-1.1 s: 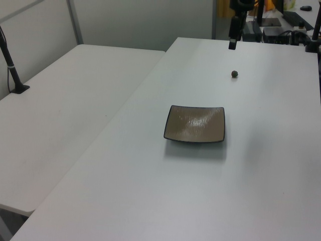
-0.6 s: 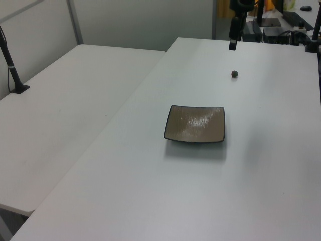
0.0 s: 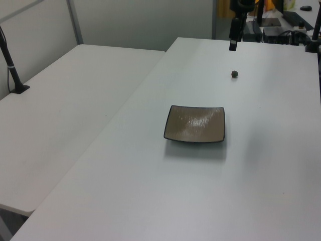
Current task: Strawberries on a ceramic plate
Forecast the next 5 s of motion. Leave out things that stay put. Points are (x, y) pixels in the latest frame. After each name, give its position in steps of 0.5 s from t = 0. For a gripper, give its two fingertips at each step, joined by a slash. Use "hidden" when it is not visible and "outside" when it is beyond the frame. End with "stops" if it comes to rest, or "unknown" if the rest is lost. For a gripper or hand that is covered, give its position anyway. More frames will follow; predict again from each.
small strawberry: (235, 74) (235, 74) (235, 74) (235, 74) (235, 74) (235, 74) (235, 74) (235, 71) (235, 60) (226, 65) (210, 90)
gripper: (237, 42)/(232, 51) (244, 34)/(237, 41) (248, 35)/(243, 42) (239, 51)/(234, 60) (237, 64)/(234, 74) (236, 68)/(234, 78) (236, 73)/(235, 77) (237, 71)/(236, 74) (236, 59)/(236, 62) (226, 65)/(225, 69) (210, 90)/(208, 94)

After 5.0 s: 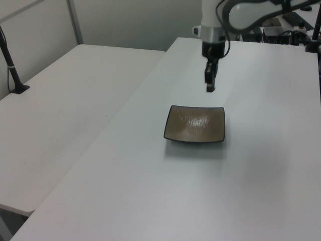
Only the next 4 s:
small strawberry: (211, 88) (197, 109) (193, 121) (193, 130) stops
gripper: (211, 88)/(210, 92) (197, 111)/(194, 114) (193, 125)/(190, 129) (196, 123)/(189, 133) (202, 99)/(197, 111) (232, 53)/(228, 63) (247, 32)/(241, 40) (243, 37)/(240, 45) (241, 38)/(238, 47)

